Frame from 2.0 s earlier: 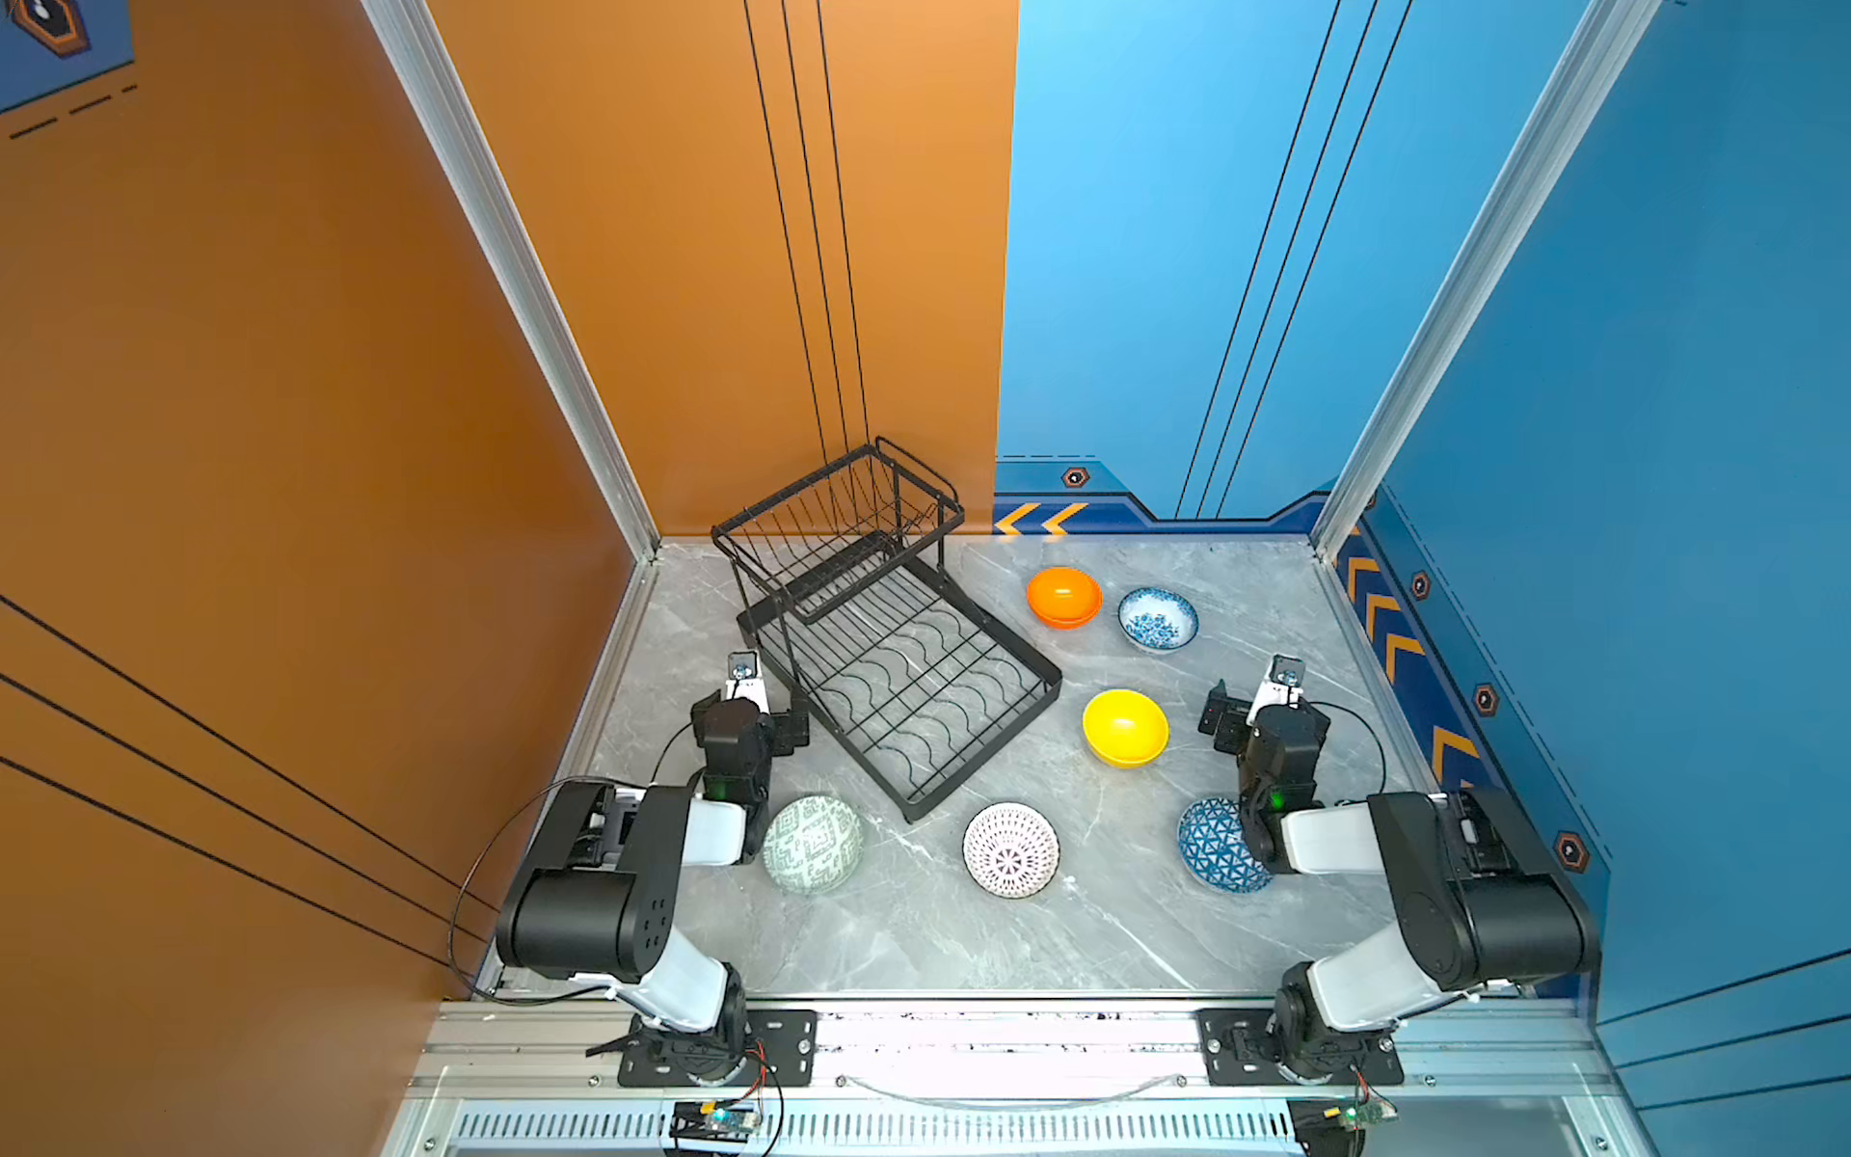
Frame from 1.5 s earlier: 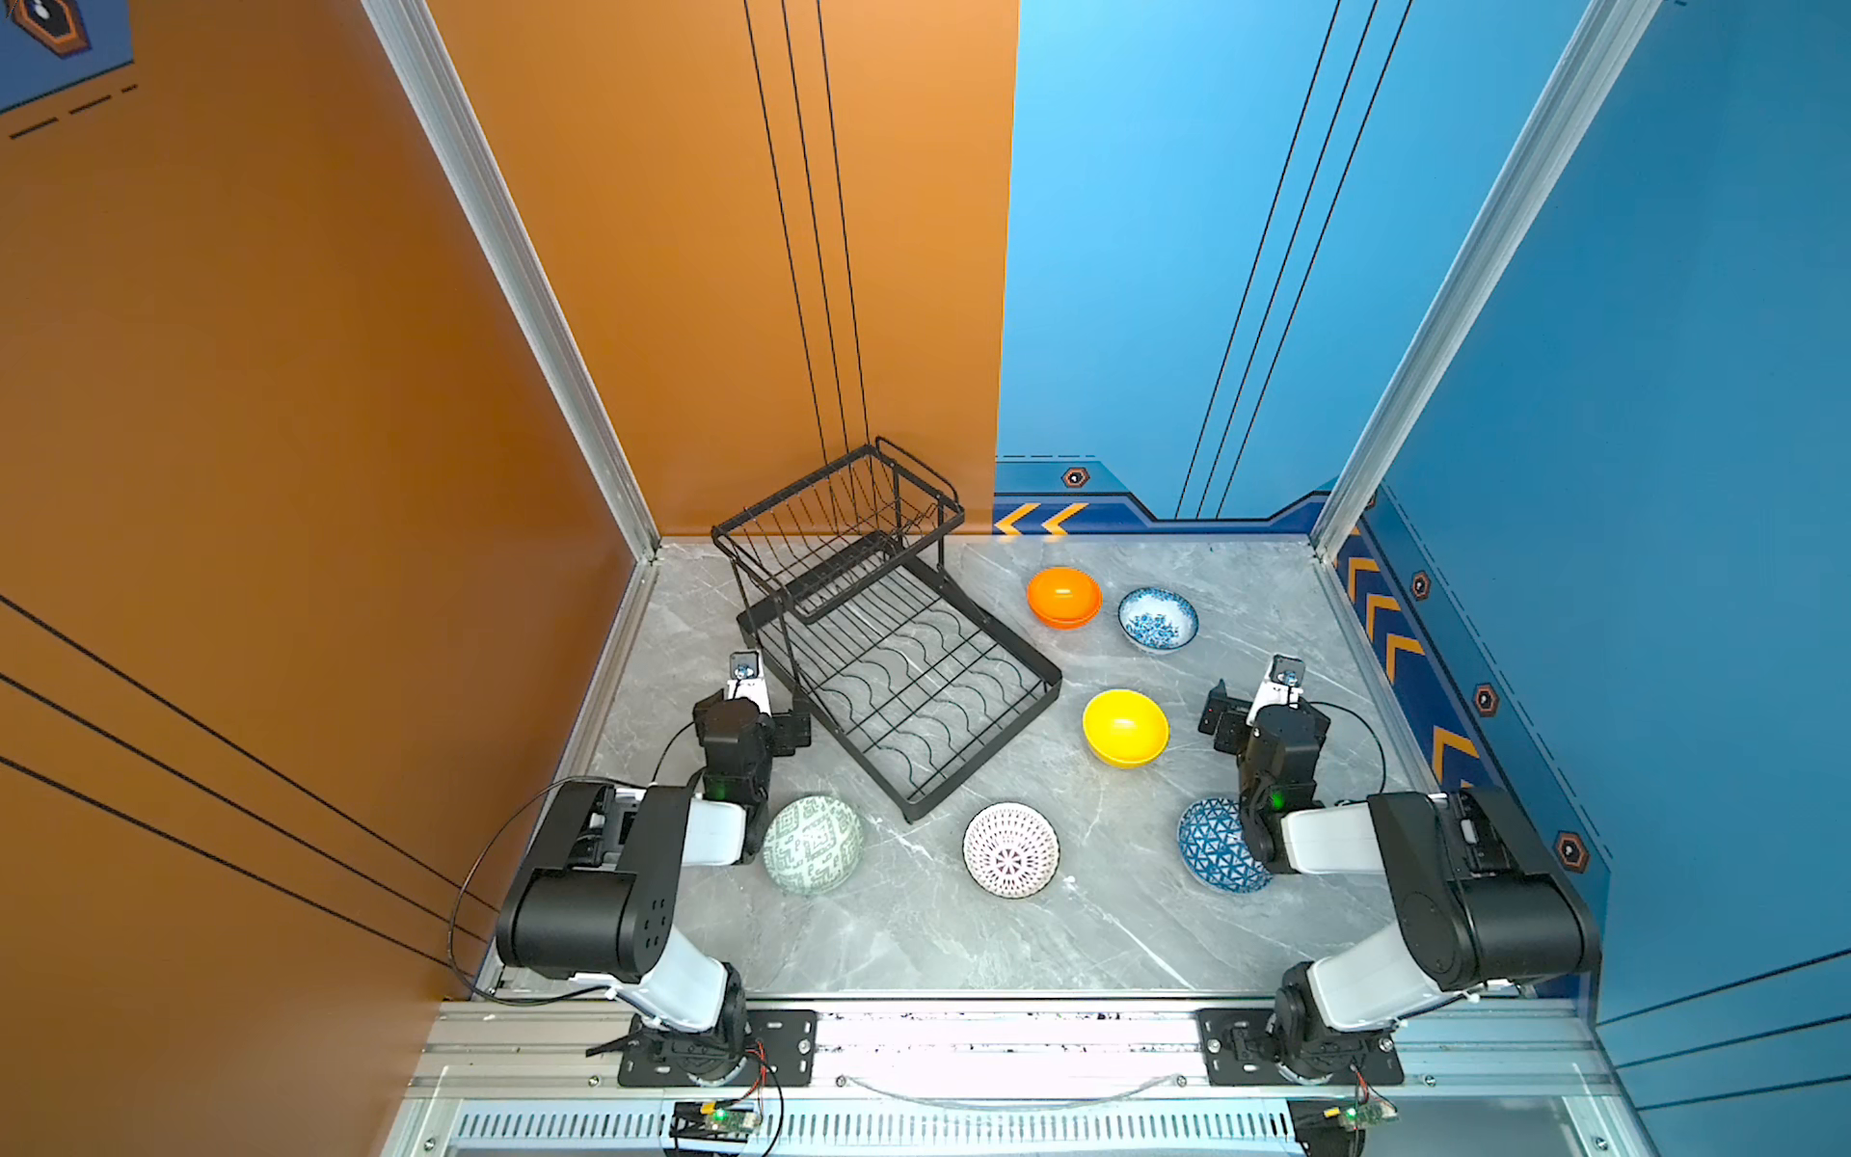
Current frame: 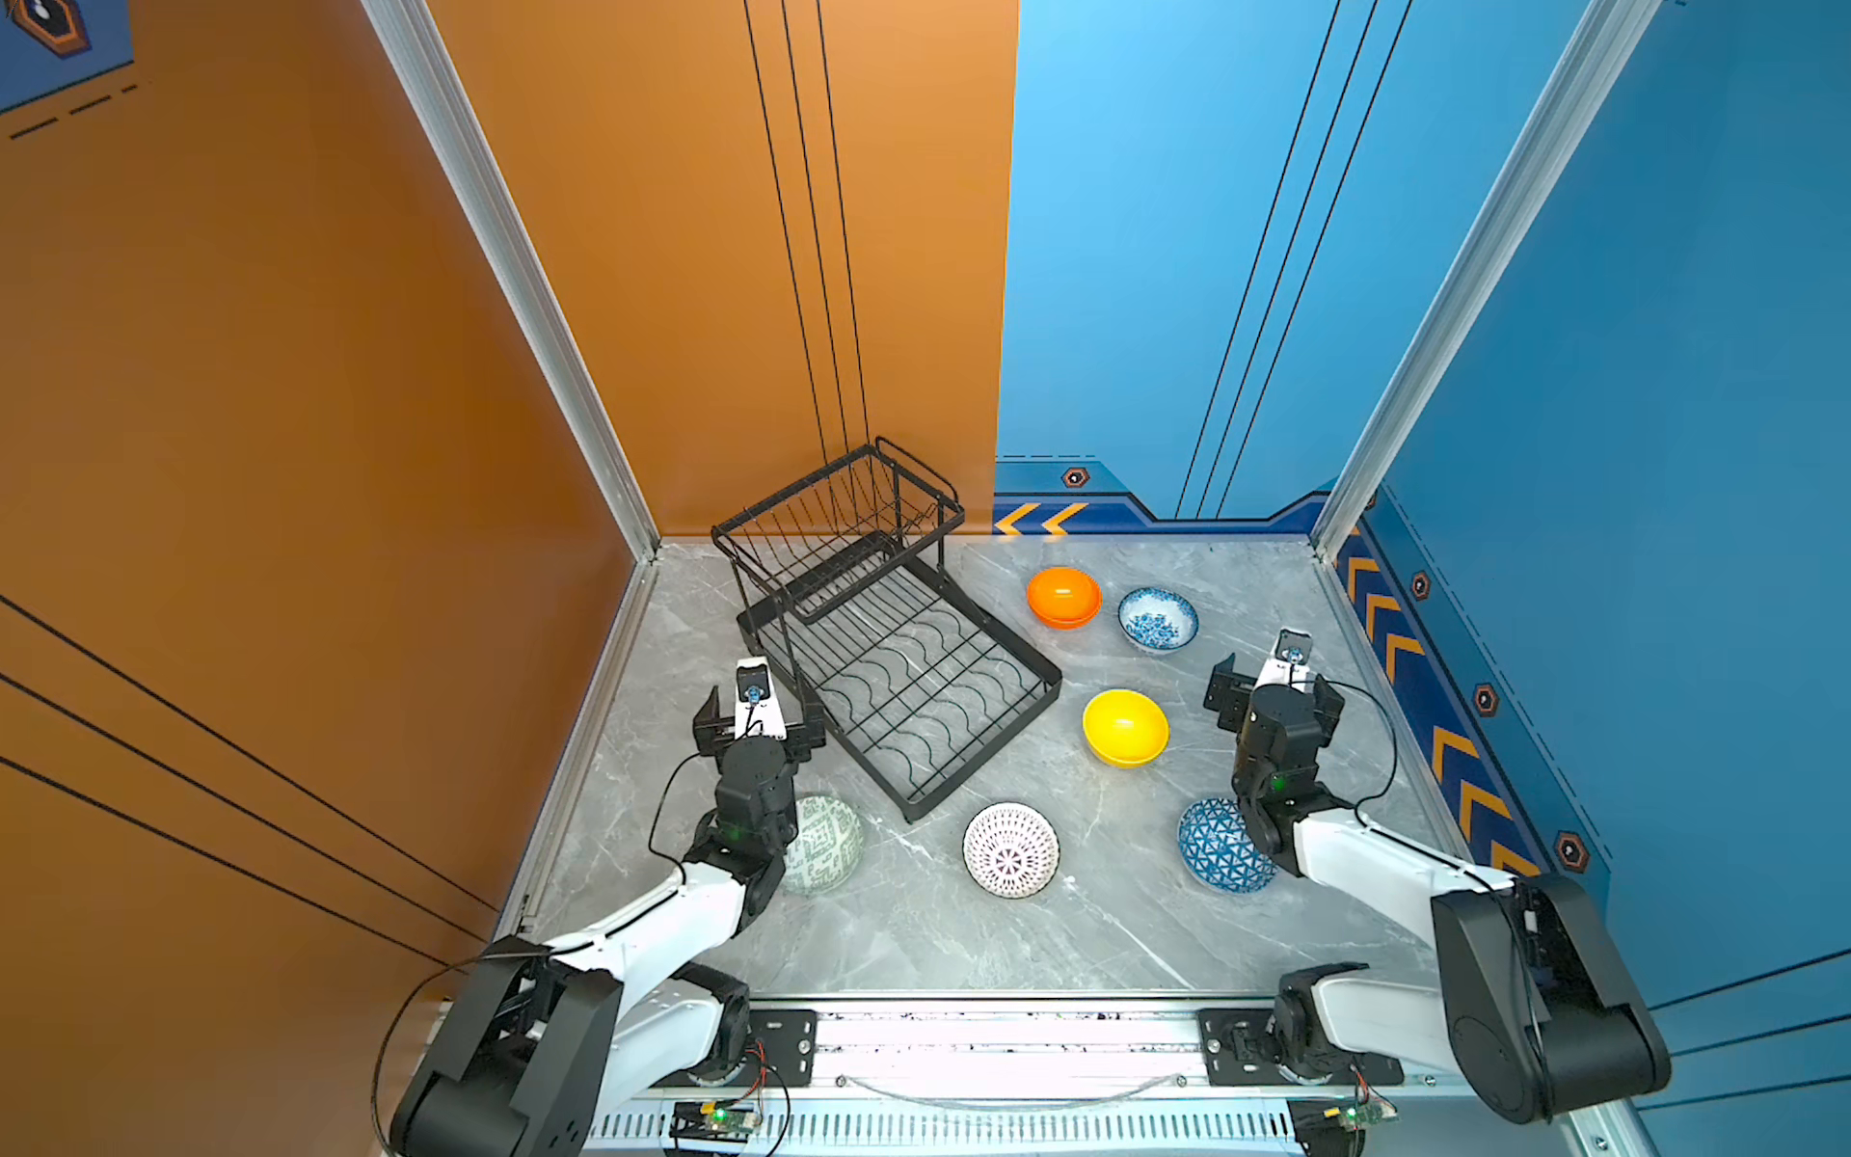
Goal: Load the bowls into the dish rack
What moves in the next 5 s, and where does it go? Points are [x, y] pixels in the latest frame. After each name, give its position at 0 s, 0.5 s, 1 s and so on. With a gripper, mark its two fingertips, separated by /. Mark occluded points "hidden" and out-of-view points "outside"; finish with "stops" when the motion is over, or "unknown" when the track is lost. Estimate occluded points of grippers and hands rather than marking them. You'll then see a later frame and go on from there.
blue and white floral bowl: [1157, 619] [1157, 619] [1157, 619] [1157, 619] [1157, 619] [1157, 619] [1161, 621] [1120, 590] hidden hidden hidden
robot's left gripper: [719, 689]/[798, 679] [819, 656]/[897, 662] [962, 632]/[1032, 662] [989, 610]/[1058, 636] [993, 629]/[1057, 642] [991, 636]/[1054, 643] [990, 640]/[1053, 645] [958, 611]/[1019, 600] [866, 664]/[918, 636] [814, 697]/[852, 656] [807, 695]/[839, 652]
robot's right gripper: [1235, 659]/[1315, 679] [1273, 614]/[1345, 652] [1201, 617]/[1257, 649] [1169, 622]/[1207, 647] [1174, 631]/[1196, 645] [1179, 632]/[1192, 639] [1189, 638]/[1193, 640] [1174, 575]/[1179, 574] [1092, 575]/[1096, 573] [997, 619]/[999, 616] [971, 607]/[973, 604]

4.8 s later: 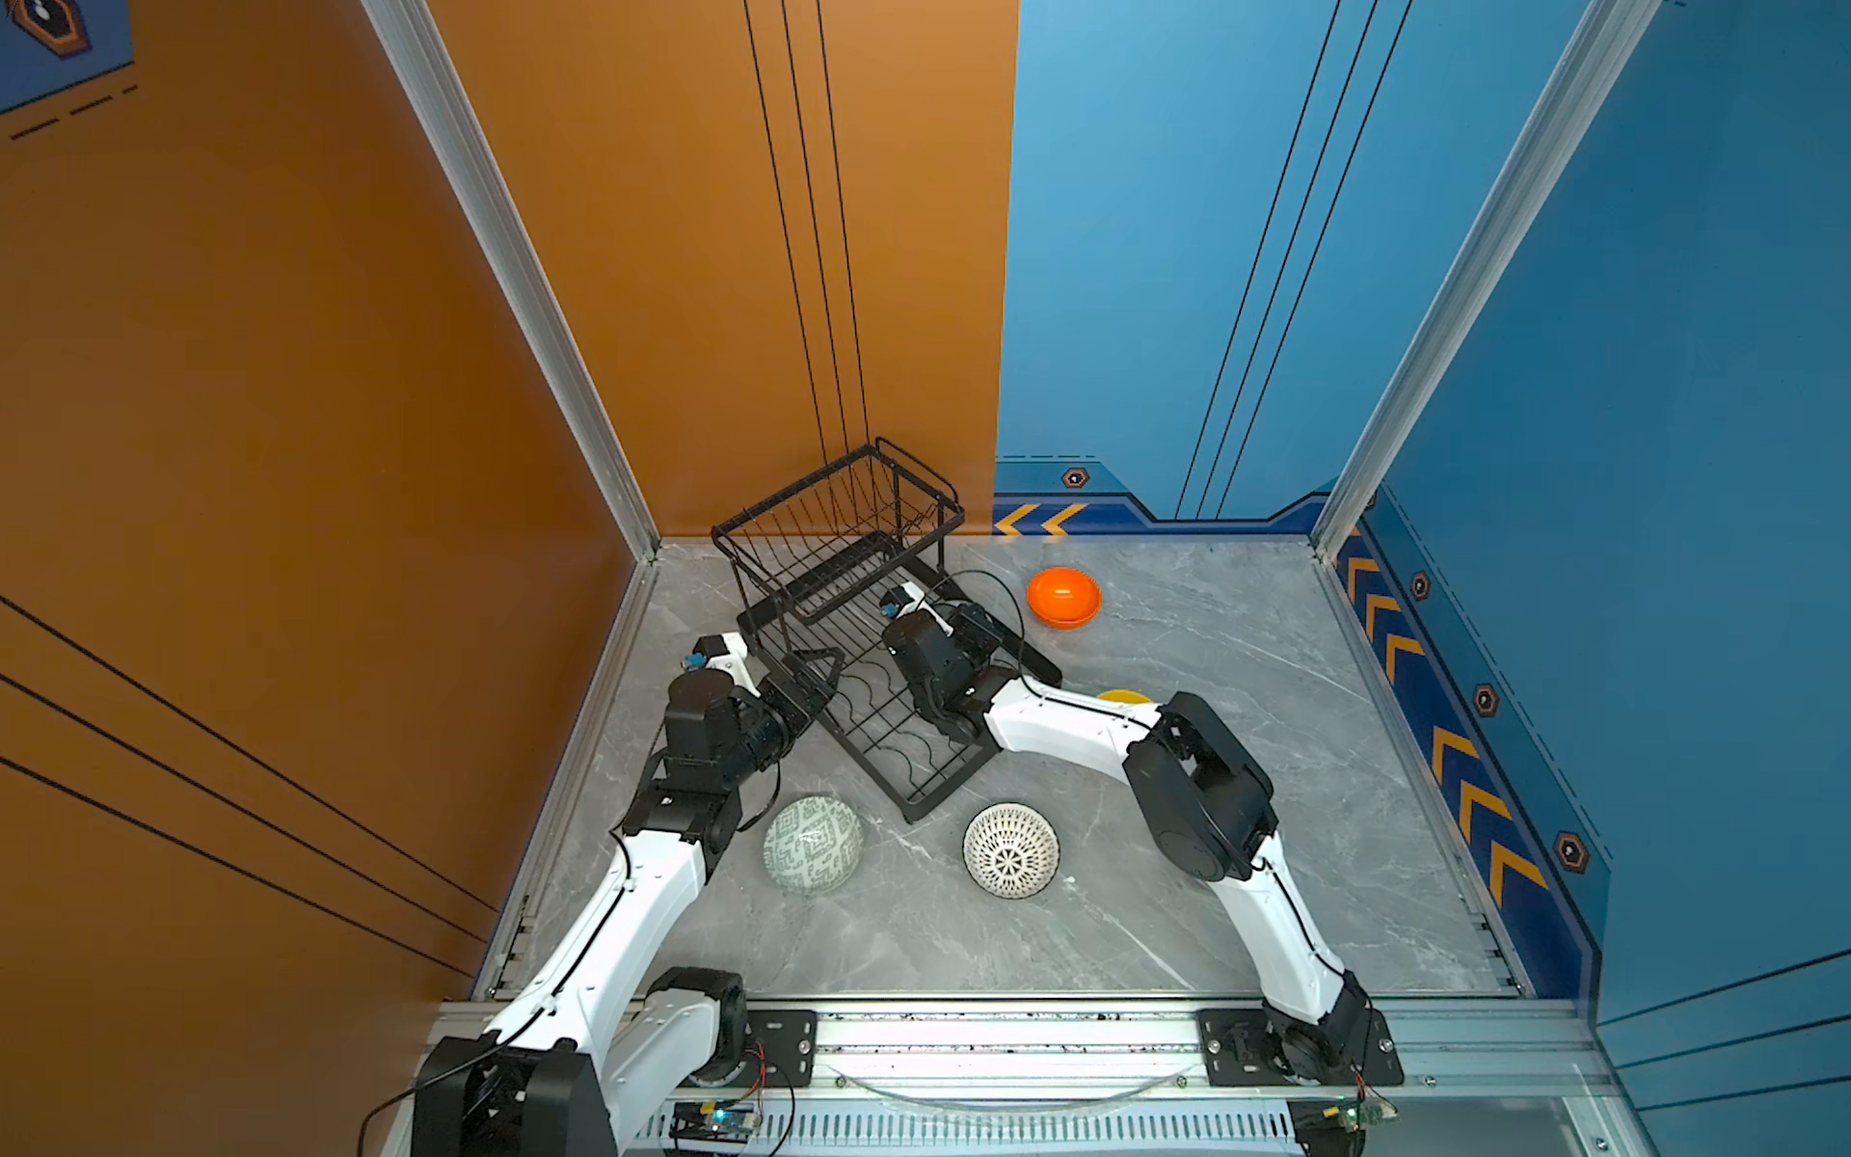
robot's right gripper: [977, 609]/[979, 606] [966, 595]/[968, 593] [964, 589]/[966, 587] [955, 583]/[957, 581] [955, 580]/[956, 578] [957, 584]/[958, 582] [955, 577]/[957, 575] [954, 579]/[955, 577] stops

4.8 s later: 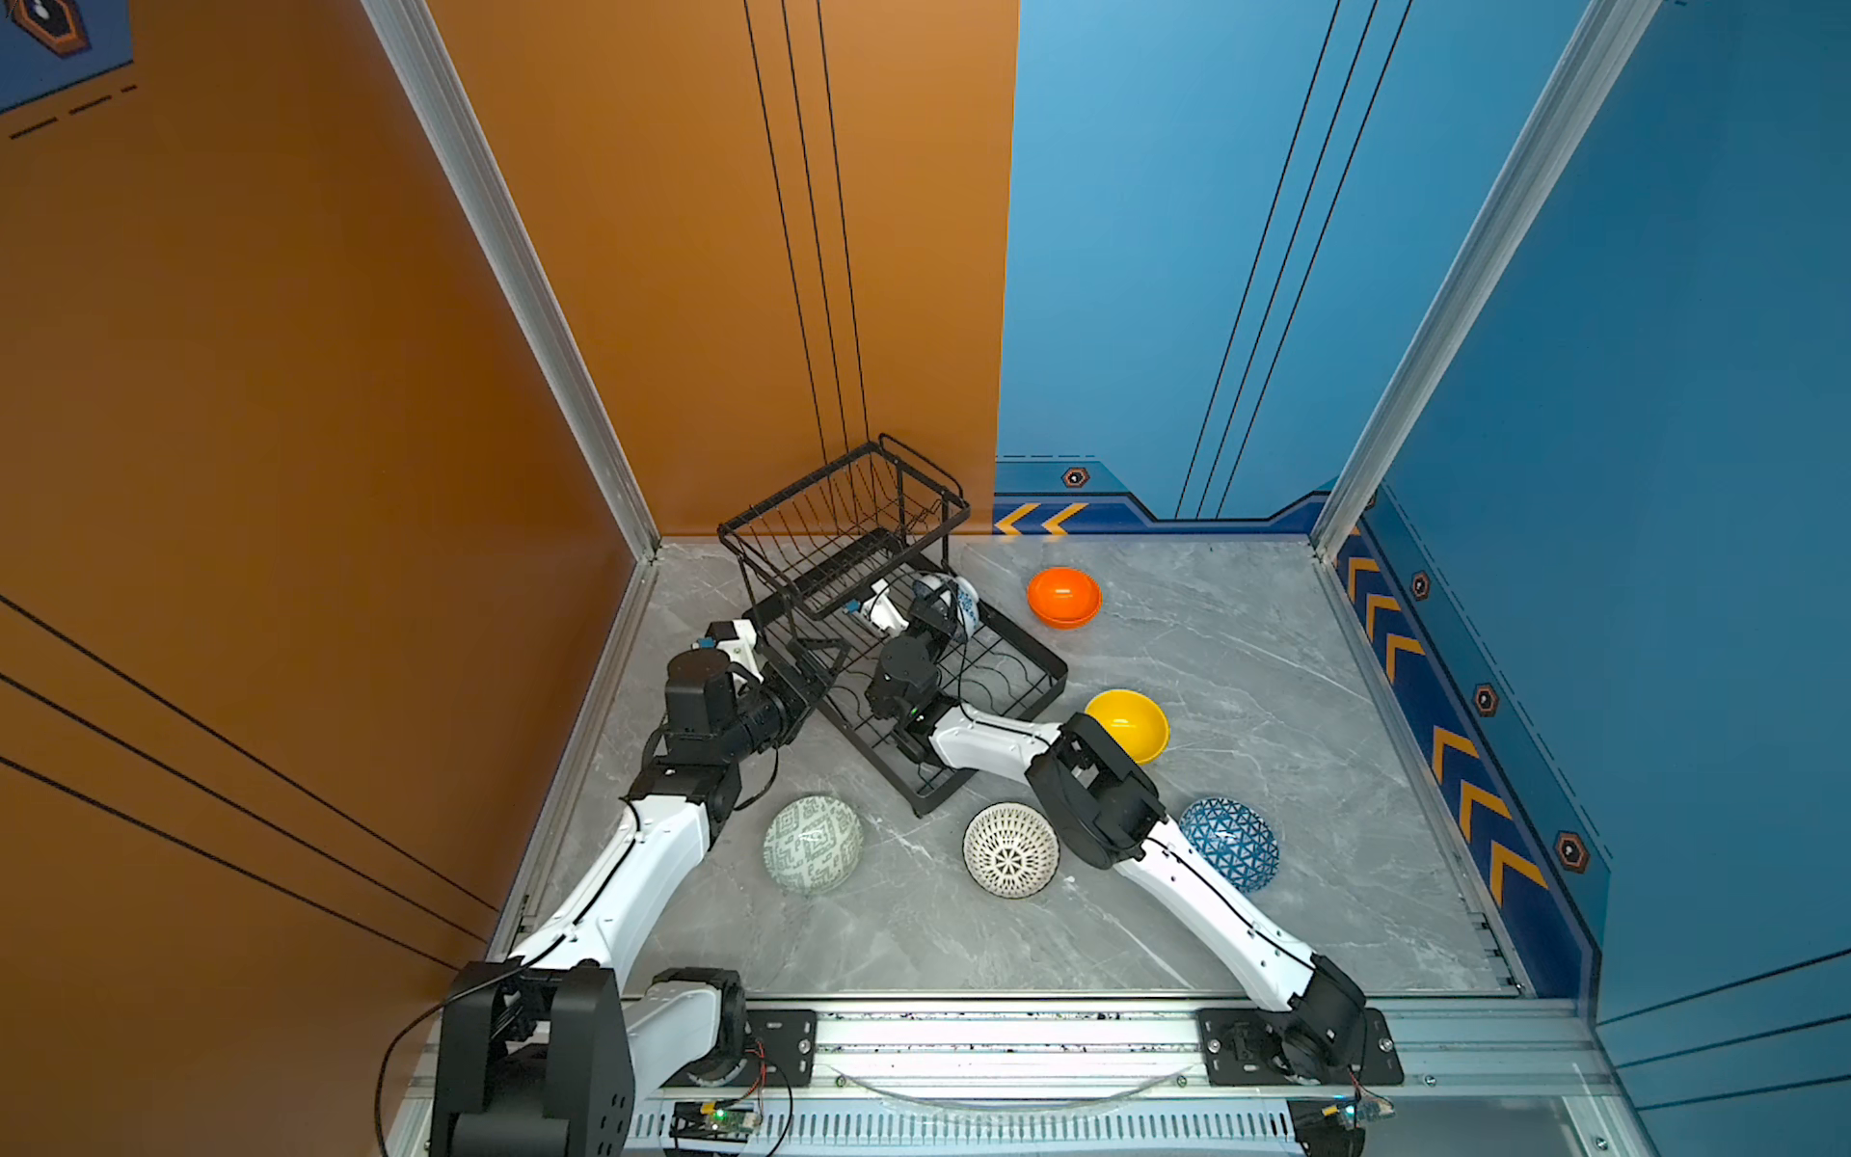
robot's right gripper: [951, 587]/[952, 585] [953, 595]/[954, 593] [978, 608]/[980, 606] [991, 602]/[994, 600] [980, 604]/[982, 602] [947, 590]/[948, 587] stops

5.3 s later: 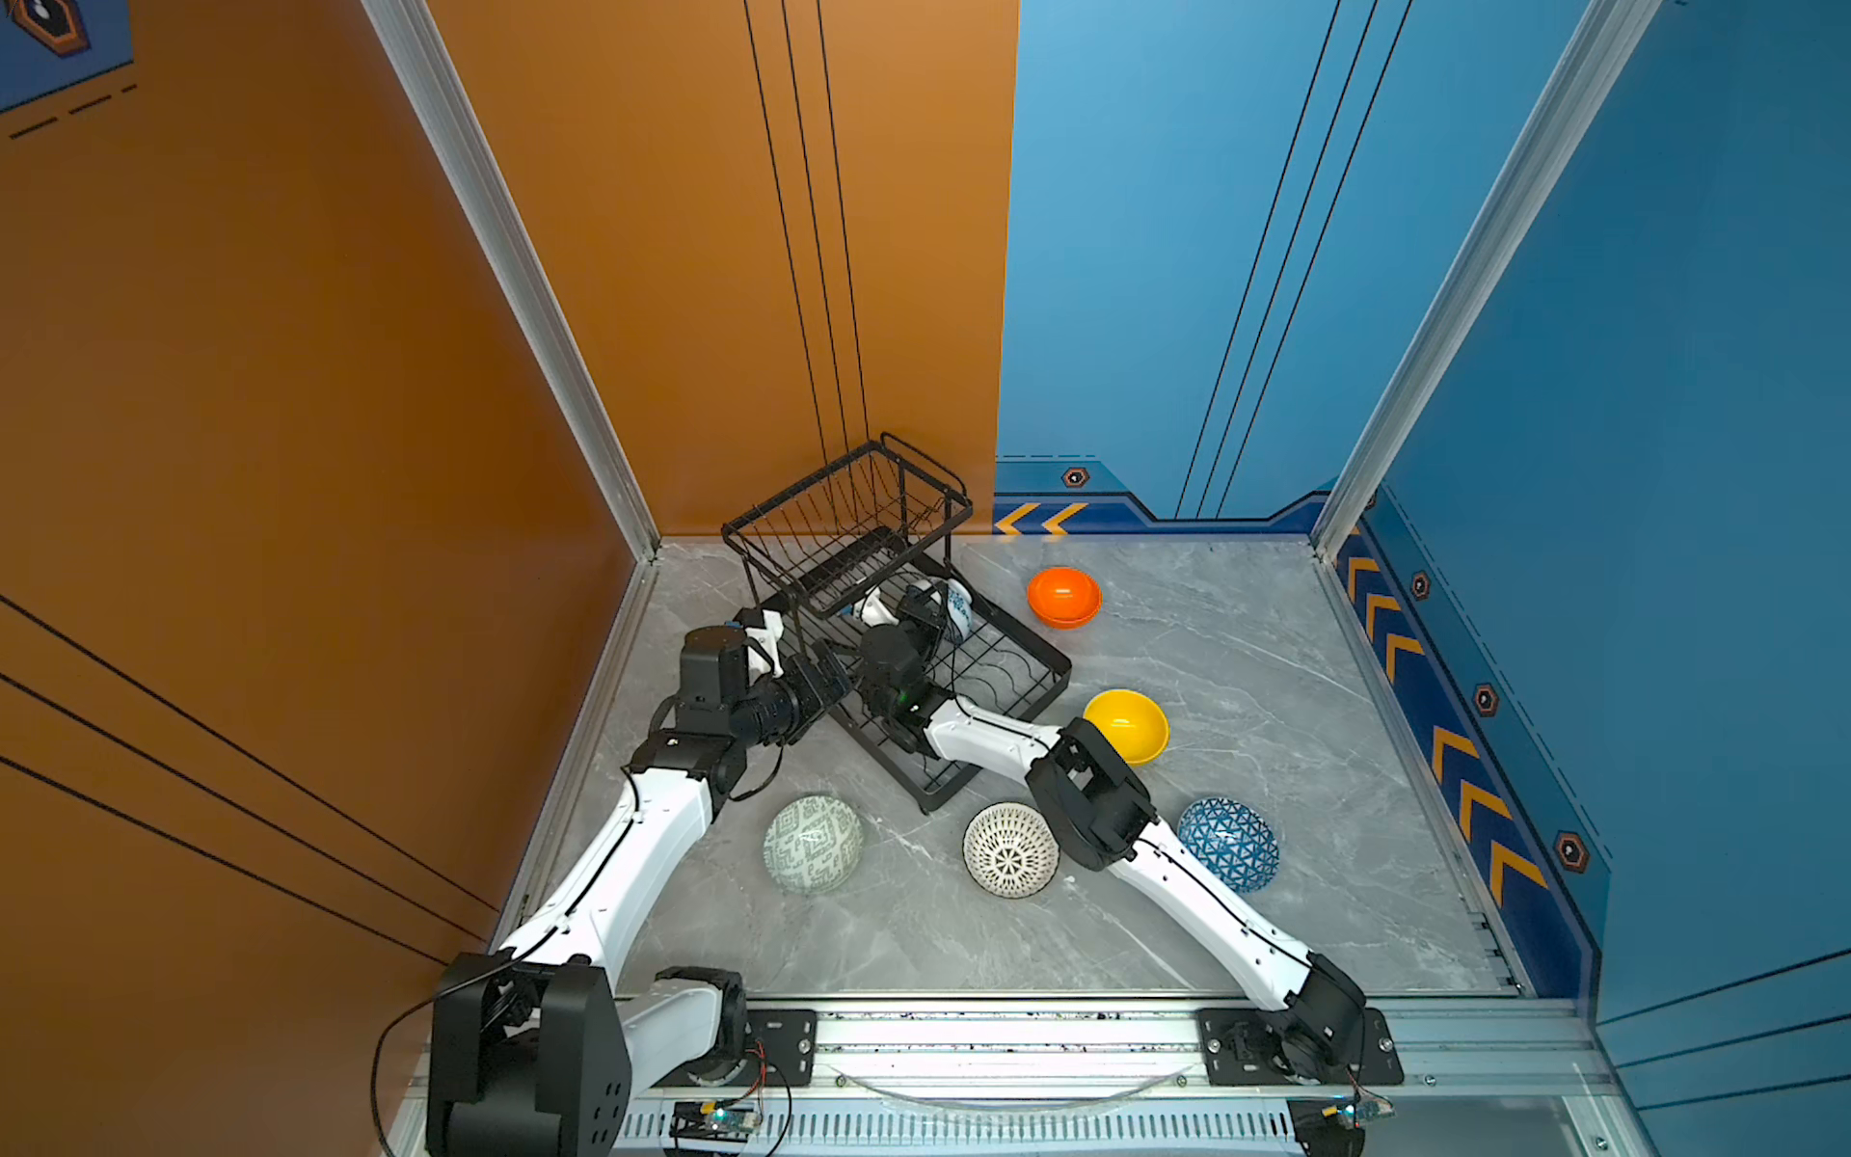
pale green patterned bowl: [813, 842] [813, 842] [813, 842] [813, 842] [813, 842] [813, 842] [813, 842] [813, 842] [816, 835] [821, 824] [809, 757]
robot's left gripper: [831, 695]/[870, 657] [829, 692]/[869, 655] [815, 687]/[853, 647] [790, 674]/[823, 630] [783, 711]/[823, 666] [762, 794]/[827, 755] [734, 850]/[807, 808] [734, 889]/[805, 838] [760, 864]/[792, 840] [783, 852]/[786, 850] [775, 799]/[777, 796]
robot's right gripper: [942, 587]/[943, 585] [951, 607]/[956, 596] [952, 610]/[965, 595] [961, 623]/[989, 597] [978, 638]/[1038, 604] [1039, 634]/[1112, 609] [1020, 641]/[1092, 618] [1012, 658]/[1082, 635] stops

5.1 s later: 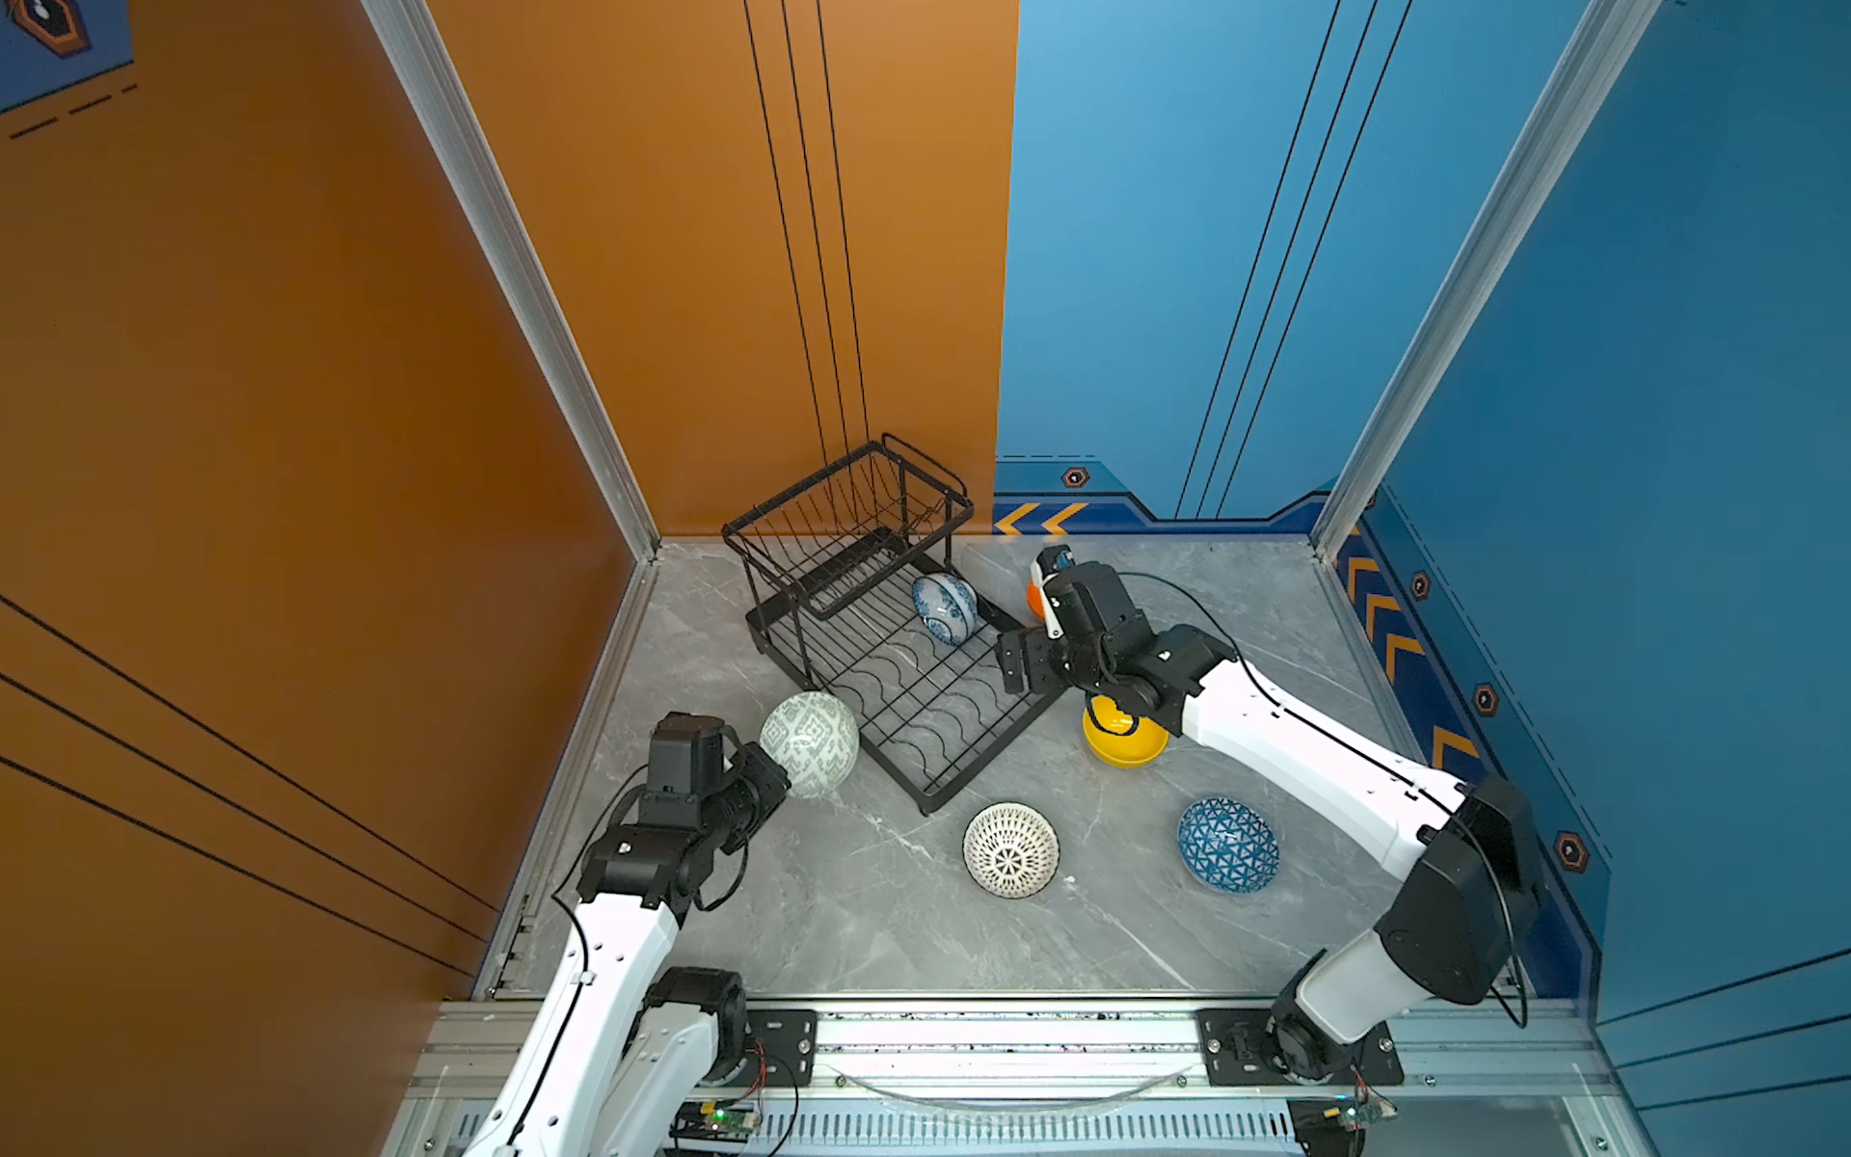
pale green patterned bowl: [807, 743] [914, 688] [989, 610] [1012, 602] [1022, 606] [1027, 609] [1029, 620] [982, 635] [956, 639] [943, 639] [934, 636]
robot's left gripper: [781, 776]/[784, 772] [884, 708]/[887, 706] [967, 629]/[969, 627] [994, 621]/[996, 618] [1003, 626]/[1005, 623] [1004, 625]/[1012, 617] [984, 636]/[1013, 598] [904, 639]/[935, 596] [784, 659]/[804, 605] [768, 667]/[778, 611] [768, 663]/[776, 607]
robot's right gripper: [999, 653]/[1070, 637] [1001, 625]/[1066, 620] [1024, 623]/[1075, 626] [1050, 622]/[1081, 625] [1062, 619]/[1072, 621] [1068, 624]/[1075, 625] [1074, 629]/[1077, 629] [1043, 628]/[1046, 627] [975, 638]/[977, 636] [963, 621]/[965, 620] [956, 620]/[958, 619]

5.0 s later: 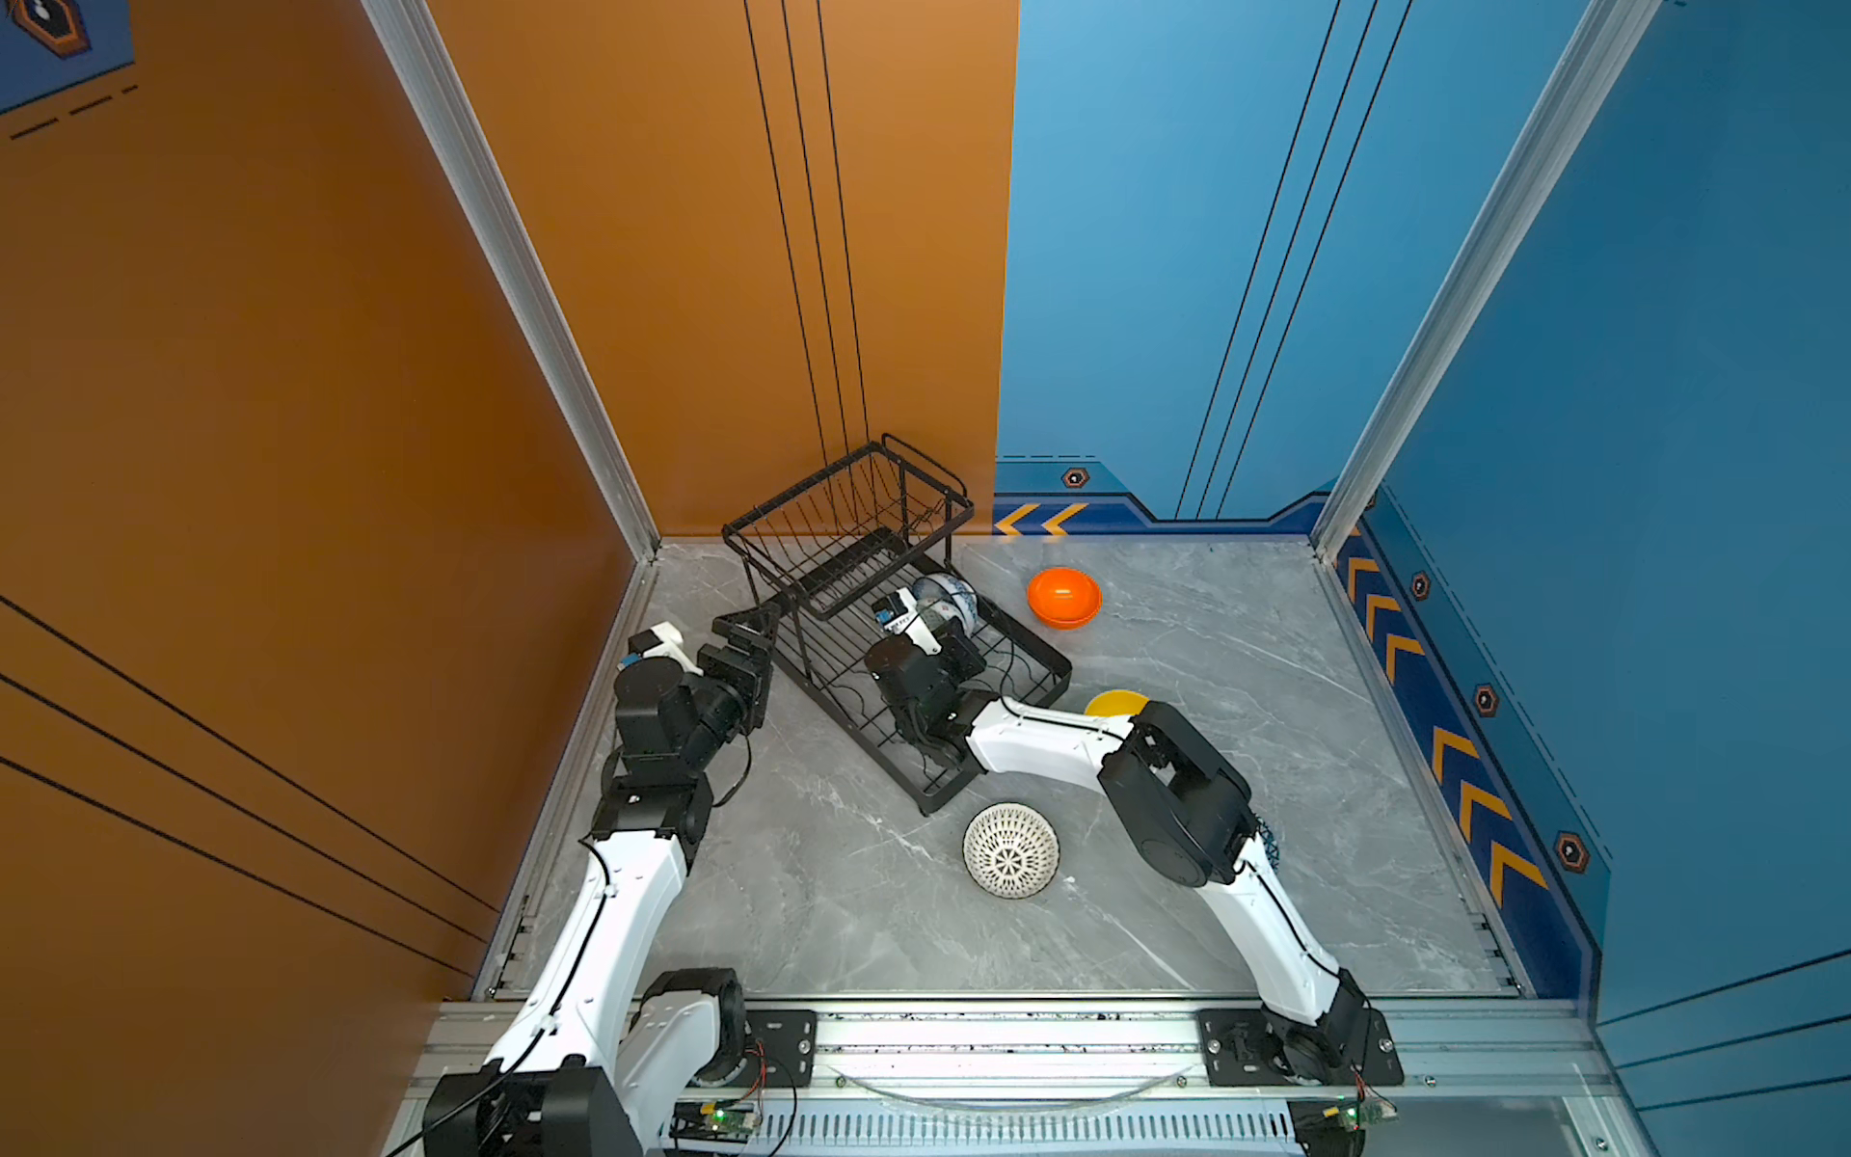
robot's right gripper: [956, 620]/[958, 619] [949, 613]/[951, 612] [949, 613]/[951, 612] [945, 617]/[947, 616] [939, 622]/[941, 621] [932, 629]/[933, 628] [932, 633]/[936, 632] [931, 643]/[938, 639] [931, 633]/[947, 625] [937, 642]/[968, 627] [950, 657]/[1000, 633]

